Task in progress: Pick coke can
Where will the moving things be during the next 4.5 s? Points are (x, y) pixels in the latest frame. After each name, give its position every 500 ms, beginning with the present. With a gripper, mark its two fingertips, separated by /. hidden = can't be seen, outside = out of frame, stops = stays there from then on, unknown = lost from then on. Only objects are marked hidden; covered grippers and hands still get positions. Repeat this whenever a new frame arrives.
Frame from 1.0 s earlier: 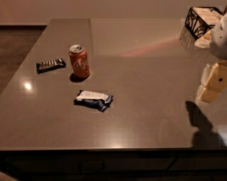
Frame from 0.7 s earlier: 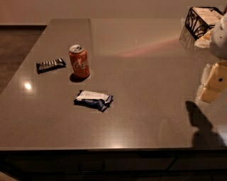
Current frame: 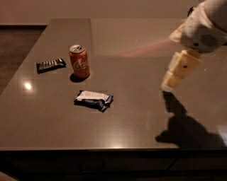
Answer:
red coke can: (79, 62) (79, 62) (79, 62) (79, 62) (79, 62) (79, 62) (77, 63) (79, 59) (85, 49) (91, 41)
robot gripper: (166, 89)/(171, 37) (127, 84)/(136, 39) (97, 83)/(112, 41) (79, 81)/(97, 42) (71, 75)/(89, 41) (67, 72)/(83, 43) (66, 65)/(75, 49) (70, 59)/(76, 46) (77, 49)/(82, 36) (83, 41)/(88, 28)

